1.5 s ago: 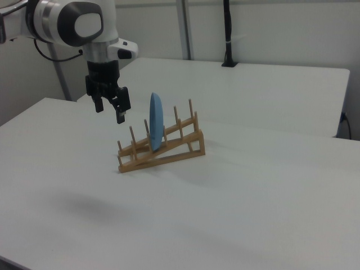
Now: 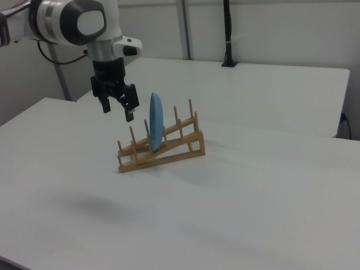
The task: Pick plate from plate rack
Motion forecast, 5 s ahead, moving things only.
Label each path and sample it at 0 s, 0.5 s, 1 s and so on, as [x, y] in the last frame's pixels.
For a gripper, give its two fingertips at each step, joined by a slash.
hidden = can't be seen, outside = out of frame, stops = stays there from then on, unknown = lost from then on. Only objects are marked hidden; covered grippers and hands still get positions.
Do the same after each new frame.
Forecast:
blue plate: [156, 122] [156, 122] [156, 122] [156, 122] [156, 122] [155, 117] [151, 101] [146, 95] [142, 146] [140, 192] [148, 203]
black robot gripper: [107, 112]/[130, 121] [121, 104]/[143, 107] [136, 95]/[157, 92] [146, 92]/[166, 87] [150, 99]/[167, 95] [152, 99]/[165, 97] [152, 87]/[160, 86] [153, 86]/[157, 84] [158, 142]/[162, 140] [164, 193]/[168, 192] [173, 200]/[178, 204]

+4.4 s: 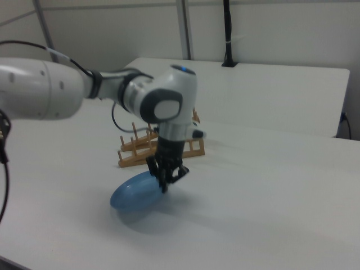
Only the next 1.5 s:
blue plate: [139, 191] [148, 202] [151, 206] [154, 209]
black robot gripper: [163, 192]/[166, 190] [173, 201]/[177, 204] [169, 194]/[187, 200] [165, 189]/[195, 196]

